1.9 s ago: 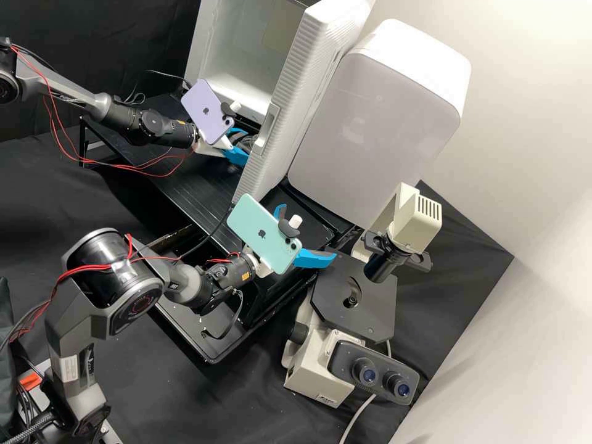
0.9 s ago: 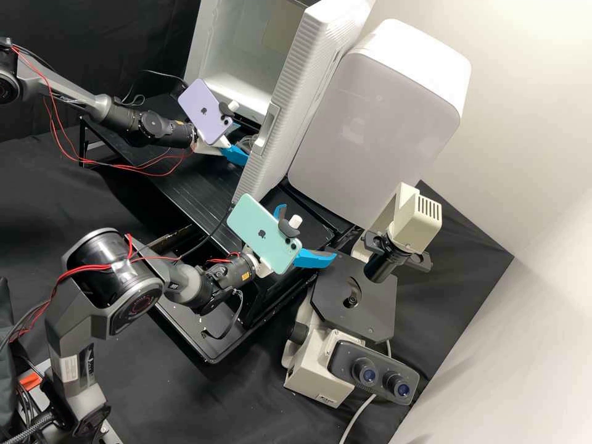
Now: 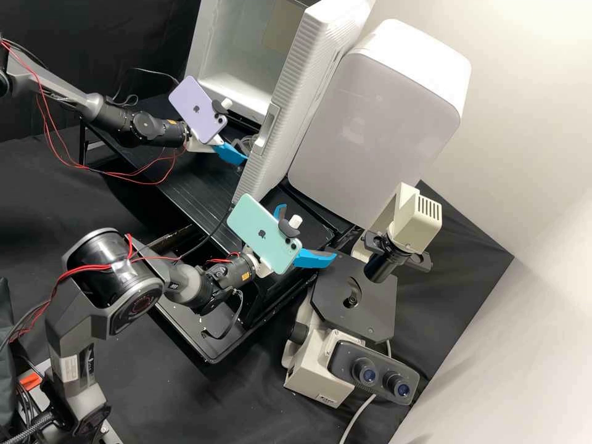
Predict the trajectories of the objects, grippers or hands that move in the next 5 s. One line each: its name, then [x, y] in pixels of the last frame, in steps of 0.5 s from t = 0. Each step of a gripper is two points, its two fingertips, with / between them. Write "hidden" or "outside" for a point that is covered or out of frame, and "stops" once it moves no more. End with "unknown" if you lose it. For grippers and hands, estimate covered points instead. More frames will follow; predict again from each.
robot's left gripper: [252, 164]/[215, 121] [245, 160]/[212, 113] [254, 164]/[221, 118] [257, 173]/[221, 134] [261, 175]/[226, 139] [266, 172]/[228, 138] [268, 171]/[227, 137] [260, 161]/[242, 145] stops

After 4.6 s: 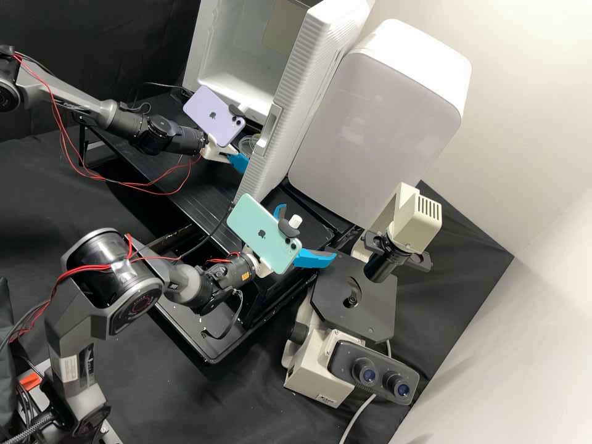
robot's left gripper: [260, 160]/[242, 145] [260, 160]/[242, 145] [260, 160]/[242, 145] [260, 160]/[242, 145] [262, 159]/[244, 143] [262, 158]/[244, 142] [262, 158]/[244, 142] [260, 160]/[242, 143] [249, 151]/[232, 134] [247, 148]/[229, 132] [257, 164]/[217, 126]

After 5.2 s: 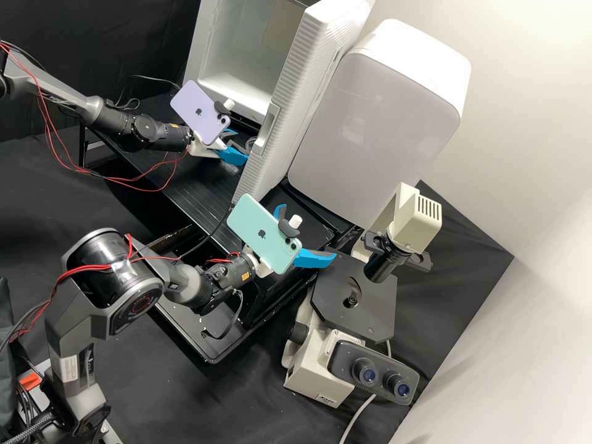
robot's left gripper: [257, 166]/[218, 127] [267, 169]/[228, 130] [269, 168]/[228, 131] [273, 168]/[232, 128] [265, 158]/[248, 141] stops

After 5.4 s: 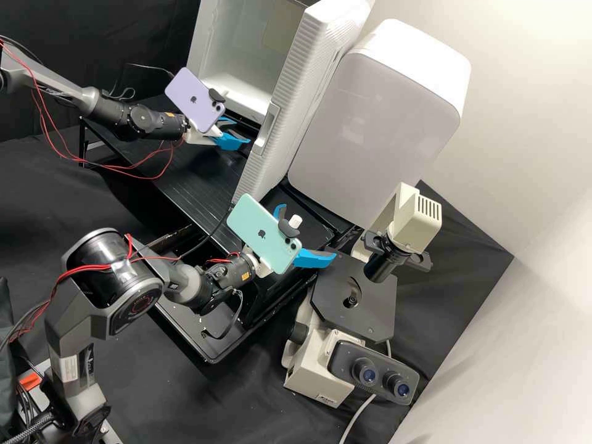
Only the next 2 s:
robot's left gripper: [248, 143]/[230, 126] [252, 157]/[214, 119] [250, 166]/[214, 124] [228, 154]/[193, 96] [208, 156]/[179, 101]

